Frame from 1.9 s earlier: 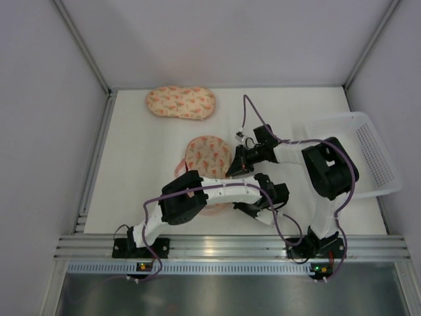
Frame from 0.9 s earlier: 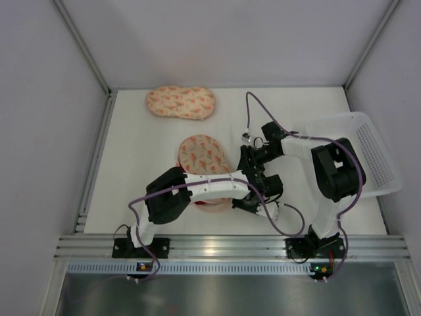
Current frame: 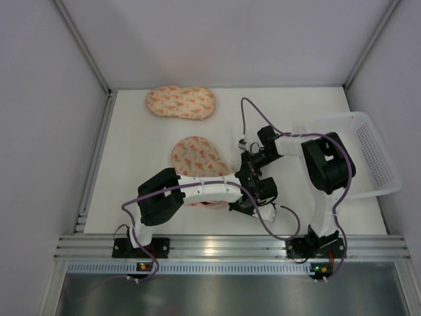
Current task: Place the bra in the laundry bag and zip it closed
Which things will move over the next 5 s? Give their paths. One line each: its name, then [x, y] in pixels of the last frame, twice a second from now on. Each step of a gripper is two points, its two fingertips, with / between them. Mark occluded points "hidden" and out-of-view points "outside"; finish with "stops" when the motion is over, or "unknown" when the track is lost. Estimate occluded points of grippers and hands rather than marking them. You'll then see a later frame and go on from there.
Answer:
floral laundry bag with pink loop: [202, 172] [199, 175] [199, 175] [200, 176] [198, 176] [200, 179] [199, 180] [200, 183] [204, 188] [208, 191] [207, 184]
dark red bra: [201, 174] hidden [200, 176] [200, 176] hidden [200, 179] [199, 182] hidden [204, 188] [208, 191] hidden
robot's left gripper: [233, 205]/[233, 205] [222, 212]/[222, 212] [236, 196]/[236, 196] [240, 193]/[240, 193] [228, 205]/[228, 205] [243, 197]/[243, 197] [231, 205]/[231, 205] [223, 208]/[223, 208] [235, 196]/[235, 196] [242, 192]/[242, 192] [231, 207]/[231, 207]
robot's right gripper: [236, 184]/[236, 184] [235, 172]/[235, 172] [241, 175]/[247, 178] [238, 185]/[238, 185] [240, 175]/[241, 176] [236, 182]/[240, 185] [237, 180]/[237, 181] [236, 174]/[239, 175] [245, 166]/[252, 170] [236, 178]/[237, 178] [233, 167]/[234, 167]

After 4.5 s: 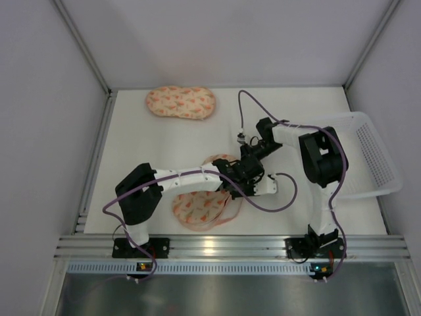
floral laundry bag with pink loop: [208, 192] [207, 184] [208, 181] [210, 177] [206, 176] [203, 173] [201, 170] [201, 170] [200, 169] [197, 170] [195, 171]
robot's left gripper: [242, 193]/[242, 193] [230, 209]/[230, 209] [231, 208]/[231, 208] [240, 198]/[240, 198] [232, 208]/[232, 208] [232, 213]/[232, 213] [242, 196]/[242, 196] [229, 192]/[227, 202] [229, 196]/[223, 206] [228, 203]/[221, 209] [223, 201]/[217, 206]
robot's right gripper: [237, 178]/[237, 178] [233, 166]/[233, 166] [230, 158]/[238, 160] [232, 179]/[235, 181] [229, 171]/[229, 171] [225, 159]/[233, 162] [238, 169]/[246, 173] [235, 178]/[242, 183] [233, 181]/[233, 181] [227, 187]/[227, 187] [227, 187]/[227, 187]

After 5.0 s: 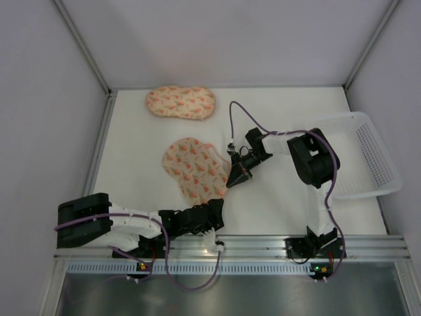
floral laundry bag with pink loop: [195, 171] [195, 172] [195, 173] [195, 175] [195, 176] [194, 177] [193, 178] [192, 182] [193, 179] [198, 164] [198, 163]
robot's left gripper: [223, 201]/[217, 206] [221, 202]/[218, 204] [220, 205]/[219, 205] [221, 204]/[220, 205] [222, 210]/[216, 214] [225, 211]/[219, 214] [222, 209]/[222, 209] [224, 214]/[224, 214] [221, 214]/[217, 218] [223, 209]/[218, 214] [210, 207]/[205, 212]

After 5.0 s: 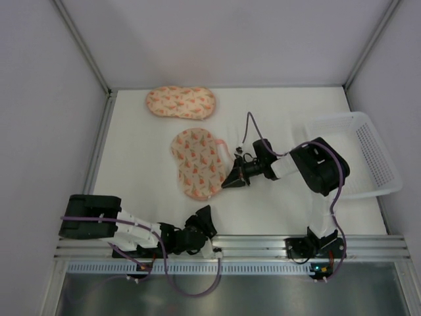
floral laundry bag with pink loop: [198, 163] [197, 166] [196, 168] [194, 169] [193, 165] [196, 159] [198, 152] [196, 151] [199, 150] [208, 154] [216, 157]
robot's left gripper: [210, 207]/[205, 212] [215, 205]/[212, 209] [213, 205]/[212, 206] [213, 206]/[213, 206] [213, 213]/[213, 213] [234, 173]/[235, 180] [212, 164]/[215, 166] [208, 172]/[215, 178] [181, 174]/[190, 173] [186, 168]/[192, 166] [198, 167]/[205, 166]
robot's right gripper: [222, 186]/[222, 186] [221, 190]/[221, 190] [221, 193]/[221, 193] [220, 195]/[220, 195] [223, 182]/[223, 182] [225, 172]/[225, 172] [225, 162]/[229, 163] [223, 165]/[229, 171] [216, 142]/[224, 144] [213, 153]/[216, 154] [225, 175]/[225, 175]

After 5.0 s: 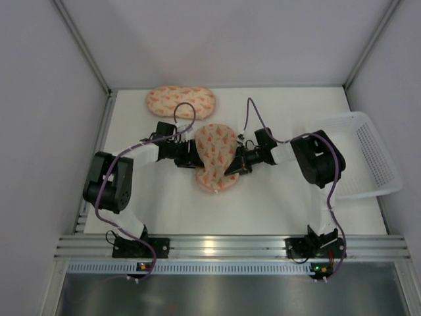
floral laundry bag with pink loop: [217, 157] [215, 144] [221, 138] [226, 136] [226, 136] [226, 136] [225, 137] stops
robot's left gripper: [197, 167]/[204, 166] [193, 167]/[199, 168] [199, 167]/[204, 171] [201, 170]/[207, 173] [205, 167]/[212, 170] [205, 165]/[210, 166] [205, 167]/[205, 167] [196, 169]/[196, 169] [208, 175]/[208, 175] [222, 170]/[222, 170] [233, 173]/[233, 173]
robot's right gripper: [225, 174]/[225, 174] [220, 159]/[221, 160] [223, 155]/[223, 155] [225, 156]/[226, 157] [225, 156]/[225, 156] [225, 155]/[225, 156] [225, 155]/[225, 156] [224, 158]/[225, 159] [229, 147]/[238, 158] [244, 164]/[255, 177] [241, 165]/[242, 167]

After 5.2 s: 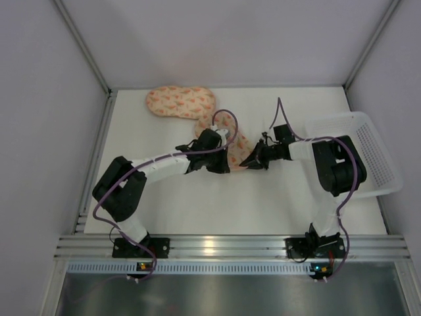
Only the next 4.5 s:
floral laundry bag with pink loop: [224, 141] [224, 140] [224, 139] [222, 141] [222, 142] [233, 125] [244, 109] [249, 100] stops
robot's left gripper: [228, 171]/[228, 171] [215, 173]/[215, 173] [232, 170]/[232, 170] [237, 172]/[237, 172] [225, 170]/[225, 170] [203, 157]/[215, 160] [193, 152]/[205, 154] [189, 152]/[206, 155] [168, 136]/[188, 139] [159, 149]/[179, 156]
robot's right gripper: [241, 167]/[241, 167] [237, 160]/[241, 164] [239, 159]/[248, 171] [241, 166]/[241, 166] [240, 166]/[240, 166] [247, 153]/[248, 153] [260, 140]/[261, 140] [256, 117]/[268, 120] [259, 112]/[277, 112] [263, 151]/[278, 146]

